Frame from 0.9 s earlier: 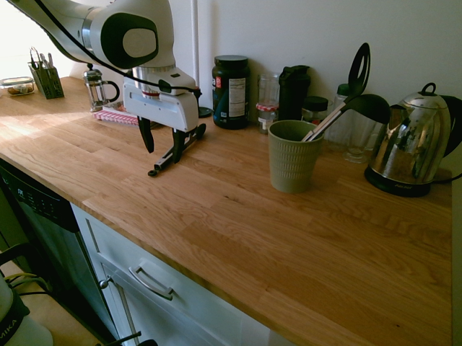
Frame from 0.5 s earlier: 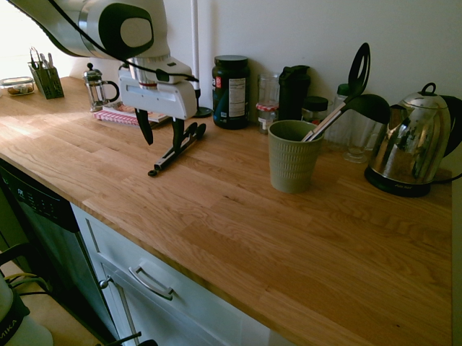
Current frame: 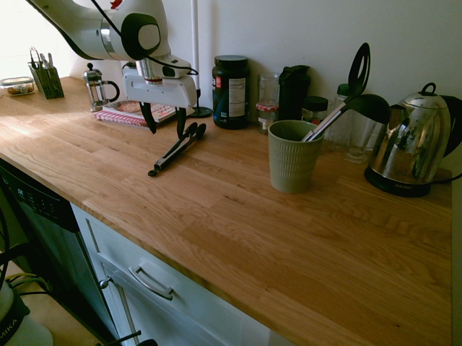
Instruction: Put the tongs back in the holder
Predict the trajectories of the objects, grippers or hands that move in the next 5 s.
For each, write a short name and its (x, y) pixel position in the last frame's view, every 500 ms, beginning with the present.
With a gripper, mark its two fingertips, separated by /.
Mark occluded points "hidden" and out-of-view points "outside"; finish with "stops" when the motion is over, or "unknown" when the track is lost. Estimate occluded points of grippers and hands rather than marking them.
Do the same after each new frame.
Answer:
black and steel tongs: (179, 146) (179, 146) (179, 146) (179, 146) (177, 145) (181, 126) (206, 84) (242, 50) (291, 50) (301, 76) (303, 92)
robot gripper: (154, 134)/(180, 139) (159, 133)/(184, 137) (166, 136)/(184, 139) (173, 139)/(184, 140) (177, 140)/(182, 140) (181, 119)/(185, 120) (197, 76)/(202, 77) (229, 20)/(234, 20) (279, 17)/(284, 18) (290, 53)/(295, 54) (278, 65)/(290, 67)

